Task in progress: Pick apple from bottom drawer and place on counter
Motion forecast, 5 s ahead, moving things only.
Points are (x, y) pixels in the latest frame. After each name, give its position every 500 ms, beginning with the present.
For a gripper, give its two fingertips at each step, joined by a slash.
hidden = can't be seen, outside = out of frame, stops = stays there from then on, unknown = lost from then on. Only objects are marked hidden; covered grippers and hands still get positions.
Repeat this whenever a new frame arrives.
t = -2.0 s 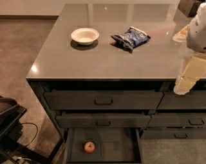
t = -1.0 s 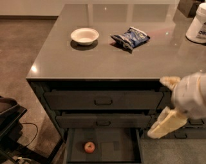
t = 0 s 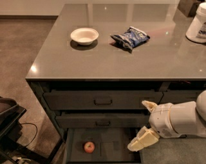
white robot gripper with yellowish fingers: (143, 102)/(130, 148) (138, 113)/(122, 153) (131, 121)/(114, 156) (130, 123)/(113, 157) (129, 129)/(111, 161) (121, 137)/(104, 163) (116, 143)/(101, 163) (114, 142)/(98, 163) (112, 143)/(96, 163) (109, 144)/(92, 163) (106, 145)/(87, 163)

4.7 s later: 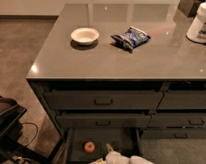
white robot gripper with yellowish fingers: (108, 144)/(89, 163) (106, 145)/(87, 163) (103, 140)/(86, 159) (101, 135)/(84, 154) (99, 135)/(83, 154) (98, 135)/(82, 154) (98, 135)/(82, 153) (98, 132)/(83, 152) (96, 133)/(81, 153) stops

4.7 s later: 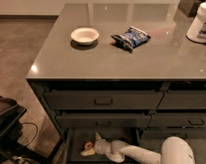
white robot gripper with yellowish fingers: (97, 133)/(81, 154) (97, 133)/(82, 154) (96, 134)/(82, 155) (95, 134)/(81, 156) (93, 135)/(80, 157) (92, 136)/(79, 158) (90, 138)/(80, 156) (87, 140)/(81, 152) (87, 141)/(81, 152) (86, 141)/(81, 152) (89, 141)/(84, 152)

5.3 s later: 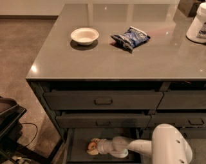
red apple: (93, 147) (101, 147) (107, 147) (109, 146) (108, 145) (109, 142) (107, 150) (108, 149) (109, 148) (110, 146) (111, 143)
white robot gripper with yellowish fingers: (92, 140)/(87, 151) (99, 141)/(96, 152) (104, 141)/(102, 152) (106, 140)/(104, 151) (105, 139)/(103, 150) (106, 135)/(103, 147) (105, 142)/(101, 155) (105, 141)/(101, 155) (105, 139)/(102, 155) (105, 137)/(103, 154) (107, 134)/(105, 152)

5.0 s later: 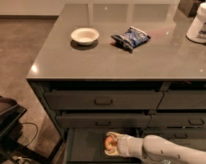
red apple: (111, 143) (110, 138) (107, 130) (104, 122) (103, 115) (101, 108) (115, 98) (113, 88) (111, 78) (109, 59) (108, 41)
white robot gripper with yellowish fingers: (107, 134)/(105, 152) (105, 129)/(104, 147) (101, 121)/(102, 140) (96, 112)/(99, 132) (95, 105)/(97, 126) (94, 98)/(95, 119) (108, 87)/(107, 108) (104, 77)/(105, 99) (101, 67)/(103, 90) (100, 47)/(103, 72) (98, 28)/(102, 54)

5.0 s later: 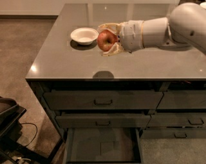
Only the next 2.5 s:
red apple: (108, 41) (108, 43) (107, 48) (107, 50) (107, 50) (99, 49)
white robot gripper with yellowish fingers: (98, 28)/(102, 54) (99, 32)/(103, 56) (99, 37)/(102, 59) (99, 40)/(101, 61) (98, 40)/(101, 61) (101, 30)/(104, 68)

